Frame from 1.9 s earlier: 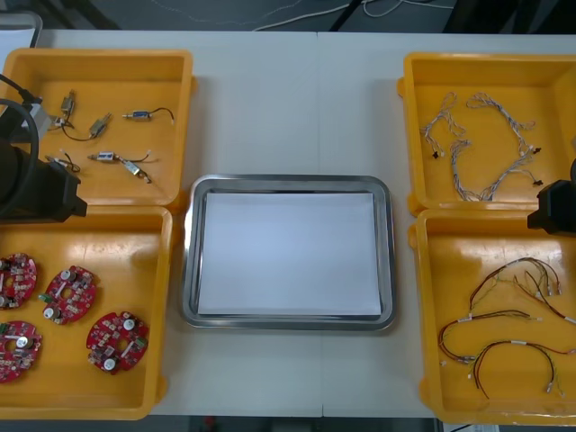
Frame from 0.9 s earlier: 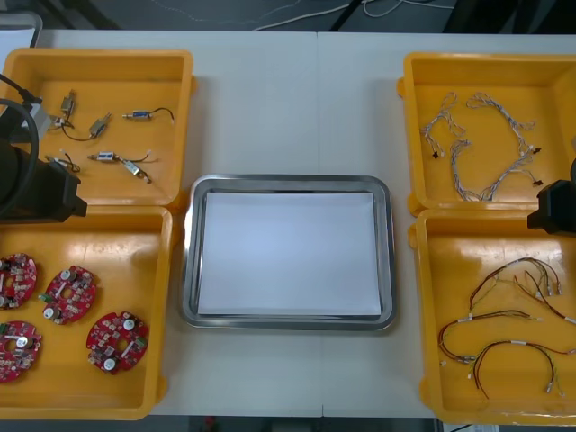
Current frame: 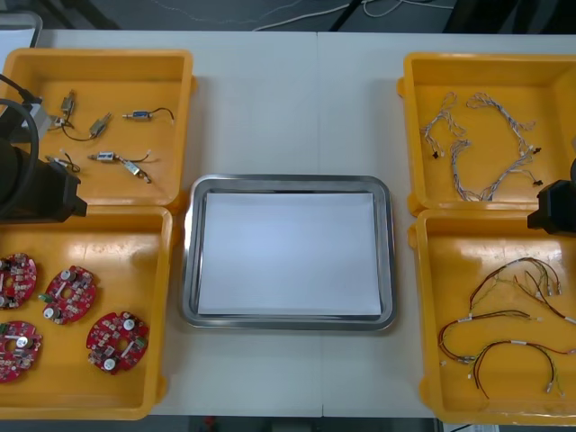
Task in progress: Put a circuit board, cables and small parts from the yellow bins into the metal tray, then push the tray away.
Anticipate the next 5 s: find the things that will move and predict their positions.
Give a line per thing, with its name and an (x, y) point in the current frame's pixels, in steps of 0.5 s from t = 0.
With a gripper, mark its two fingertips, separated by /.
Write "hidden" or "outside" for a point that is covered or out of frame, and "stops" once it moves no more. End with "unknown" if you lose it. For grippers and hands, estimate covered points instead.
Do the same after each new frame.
robot's left gripper: (83, 211)/(48, 213) (83, 211)/(48, 213) (83, 211)/(48, 213) (83, 211)/(48, 213) (83, 211)/(48, 213) (76, 228)/(45, 229) (56, 224)/(25, 224) (52, 255)/(22, 257) (40, 277)/(10, 281) (42, 280)/(13, 285) (44, 269)/(17, 276)
robot's right gripper: (530, 225)/(565, 229) (530, 225)/(565, 229) (530, 225)/(565, 229) (530, 225)/(565, 229) (537, 223)/(573, 229) (550, 234)/outside (561, 261)/outside (551, 287)/(569, 319) (533, 308)/(545, 341) (529, 325)/(540, 358) (524, 321)/(533, 354)

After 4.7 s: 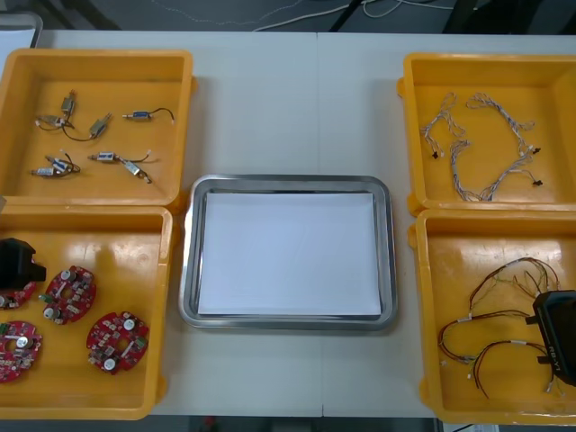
multicoloured cable harness: (520, 362) (520, 362) (520, 362) (520, 362) (520, 362) (519, 361) (517, 361) (531, 356) (555, 347) (561, 318) (563, 283)
robot's left gripper: (43, 276)/(16, 280) (43, 267)/(17, 276) (7, 270)/outside outside outside (18, 250)/outside (36, 258)/(14, 280) (35, 268)/(14, 289) (39, 274)/(19, 296) (49, 274)/(31, 296) (52, 282)/(35, 305)
robot's right gripper: (530, 325)/(540, 358) (519, 321)/(527, 354) (513, 327)/(520, 359) (506, 329)/(513, 361) (507, 330)/(513, 362) (509, 342)/(509, 342) (510, 343)/(510, 344) (517, 334)/(517, 335) (547, 327)/(547, 328) outside (572, 267)/(573, 267)

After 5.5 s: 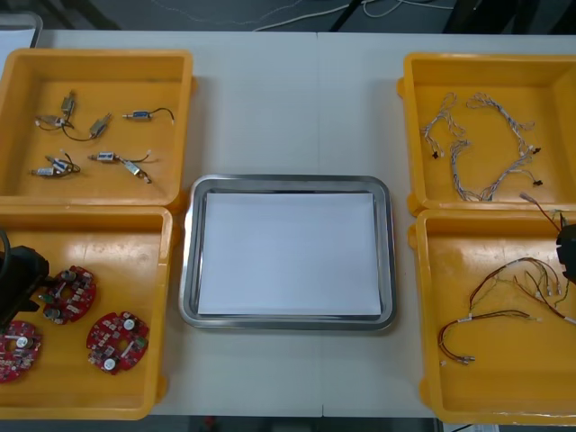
round red circuit board: (68, 295) (67, 296) (66, 296) (70, 293) (90, 275) (111, 258) (135, 244) (170, 248) (183, 259) (204, 265) (222, 269)
multicoloured cable harness: (565, 247) (552, 250) (539, 253) (528, 255) (525, 255) stops
robot's left gripper: (53, 285)/(38, 305) (55, 288)/(42, 305) (52, 298)/(49, 302) (41, 294)/(37, 298) (3, 262)/outside (55, 241)/(50, 244) (124, 230)/(119, 231) (163, 229)/(158, 230) (171, 236)/(166, 235) (197, 245)/(192, 244) (218, 252)/(213, 252)
robot's right gripper: (561, 257)/(562, 257) (539, 245)/(540, 245) (527, 248)/(528, 247) (515, 256)/(515, 255) stops

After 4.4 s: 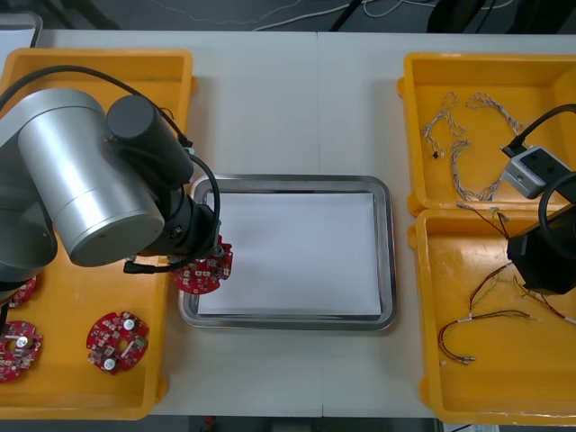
round red circuit board: (201, 264) (218, 268) (233, 273) (235, 277) stops
robot's left gripper: (192, 242)/(186, 242) (214, 253)/(209, 252) (223, 249)/(218, 249) (229, 251)/(225, 251) (229, 261)/(224, 260) (228, 256)/(223, 256) (227, 260)/(223, 259) (237, 261)/(213, 258) (233, 260)/(204, 259) (218, 228)/(186, 230) (144, 186)/(109, 191)

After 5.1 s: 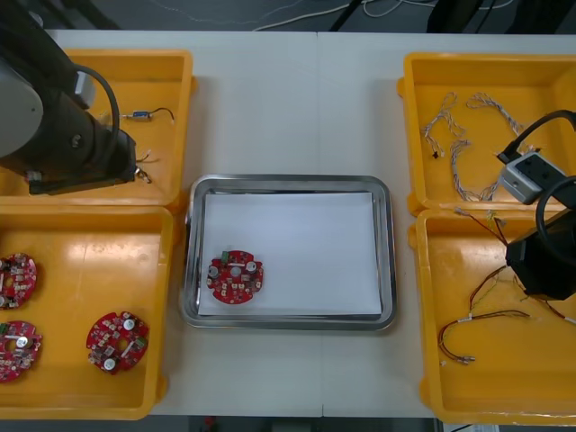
multicoloured cable harness: (519, 260) (478, 268) (398, 267) (355, 271) (339, 279) (330, 284) stops
robot's left gripper: (131, 178)/(96, 184) (89, 167)/(54, 174) (71, 158)/(36, 160) (68, 155)/(34, 157) (54, 155)/(22, 145) (48, 169)/(21, 157) (41, 174)/(18, 158) (39, 167)/(16, 152) (42, 168)/(20, 153) (40, 170)/(23, 152) (42, 162)/(23, 145)
robot's right gripper: (511, 263)/(512, 262) (474, 270)/(475, 269) (403, 275)/(403, 274) (355, 281)/(355, 280) (336, 289)/(336, 289) (328, 296)/(328, 295) (326, 311)/(330, 281) (331, 308)/(335, 277) (353, 267)/(362, 236) (388, 234)/(410, 209) (440, 228)/(471, 215)

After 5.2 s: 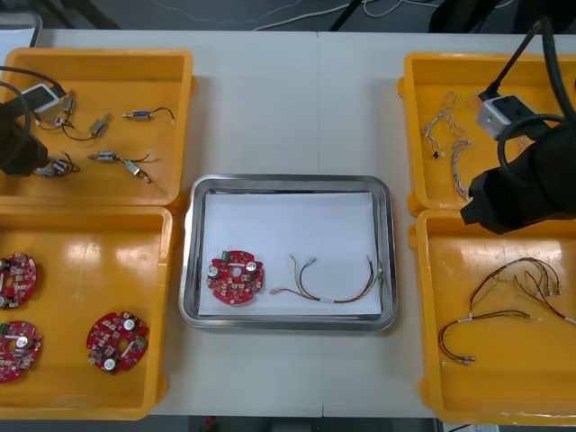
robot's left gripper: (45, 162)/(27, 145) (54, 171)/(38, 155) (61, 175)/(45, 160) (49, 188)/(37, 170) (44, 193)/(32, 176) (48, 184)/(35, 168) (44, 181)/(31, 164) (44, 178)/(31, 161) (55, 181)/(42, 164) (56, 179)/(45, 164) (53, 174)/(49, 169)
robot's right gripper: (464, 219)/(496, 209) (518, 206)/(554, 205) (529, 201)/(567, 201) (539, 194)/outside (541, 180)/outside (541, 144)/(574, 151) (552, 132)/outside (536, 128)/(565, 142) (511, 152)/(537, 167) (499, 159)/(523, 174) (489, 169)/(512, 184)

